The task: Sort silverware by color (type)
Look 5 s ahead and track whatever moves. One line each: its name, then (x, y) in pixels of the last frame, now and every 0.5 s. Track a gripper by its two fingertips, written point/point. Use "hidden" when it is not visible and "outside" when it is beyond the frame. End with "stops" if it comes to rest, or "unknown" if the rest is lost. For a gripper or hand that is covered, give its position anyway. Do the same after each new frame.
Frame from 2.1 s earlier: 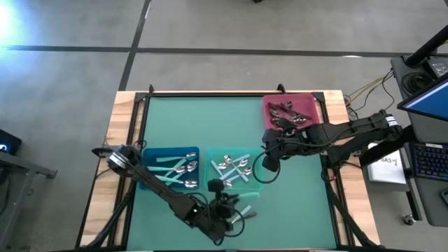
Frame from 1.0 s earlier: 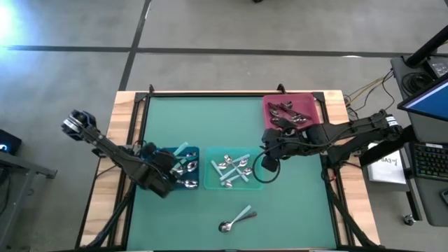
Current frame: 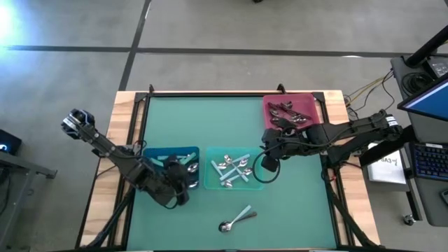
mint green plastic basket: (234, 169) (234, 169) (234, 169) (235, 176) (235, 178) (235, 178) (235, 178) (234, 176) stops
robot's left gripper: (196, 174)/(197, 179) (200, 181)/(201, 186) (202, 183)/(203, 188) (202, 183)/(203, 188) (201, 184)/(203, 189) (201, 187)/(202, 192) stops
robot's right gripper: (261, 147)/(263, 141) (256, 148)/(259, 143) (247, 190)/(248, 184) (243, 208)/(243, 203) (242, 218)/(241, 215) (244, 220)/(244, 217) (245, 221)/(245, 217) (243, 218)/(242, 214) (245, 214)/(244, 207) (245, 213)/(243, 207) (242, 216)/(241, 210)

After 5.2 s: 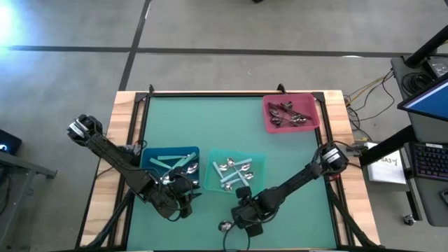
light blue-handled spoon: (236, 218) (235, 216) (235, 214) (235, 177) stops
robot's right gripper: (242, 216)/(241, 211) (242, 214)/(242, 213) (241, 213)/(240, 211) (240, 179)/(240, 178) (242, 182)/(242, 177) (244, 218)/(243, 212) (235, 221)/(235, 214) (232, 217)/(232, 210) stops

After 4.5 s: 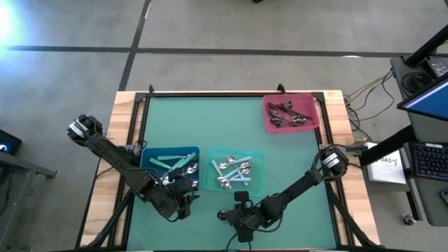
robot's right gripper: (232, 219)/(232, 214) (232, 217)/(232, 212) (234, 214)/(233, 209) (234, 221)/(234, 216) (240, 209)/(239, 204) (235, 215)/(235, 209) (239, 224)/(239, 219) (236, 211)/(236, 205) (236, 193)/(236, 188) (235, 207)/(235, 202) (235, 204)/(235, 199)

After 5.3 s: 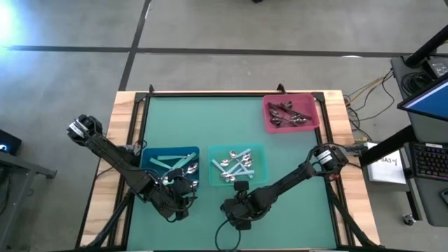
dark metal spoon: (239, 207) (244, 202) hidden hidden (285, 117) stops
robot's left gripper: (196, 192)/(197, 197) (196, 192)/(197, 197) (197, 191)/(198, 196) (200, 182)/(201, 187) (203, 180)/(205, 185) (205, 178)/(207, 184) (200, 172)/(201, 177) (196, 170)/(198, 175) (194, 168)/(196, 174) (193, 166)/(195, 171) (194, 164)/(196, 169)
robot's right gripper: (235, 203)/(235, 203) (238, 198)/(238, 198) (261, 158)/(261, 158) (285, 112)/(285, 112) (289, 106)/(292, 103) (279, 109)/(283, 105) (279, 121)/(282, 117) (275, 132)/(277, 128) stops

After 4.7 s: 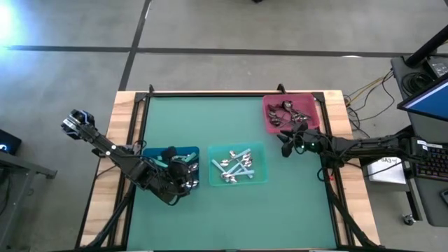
robot's left gripper: (194, 164)/(196, 169) (194, 164)/(196, 170) (194, 164)/(196, 169) (194, 162)/(196, 168) (195, 160)/(197, 165) (192, 159)/(193, 164) (183, 149)/(184, 154) (179, 135)/(181, 140) (168, 116)/(171, 119) stops
robot's right gripper: (277, 135)/(280, 131) (279, 128)/(282, 125) (288, 121)/(290, 117) stops

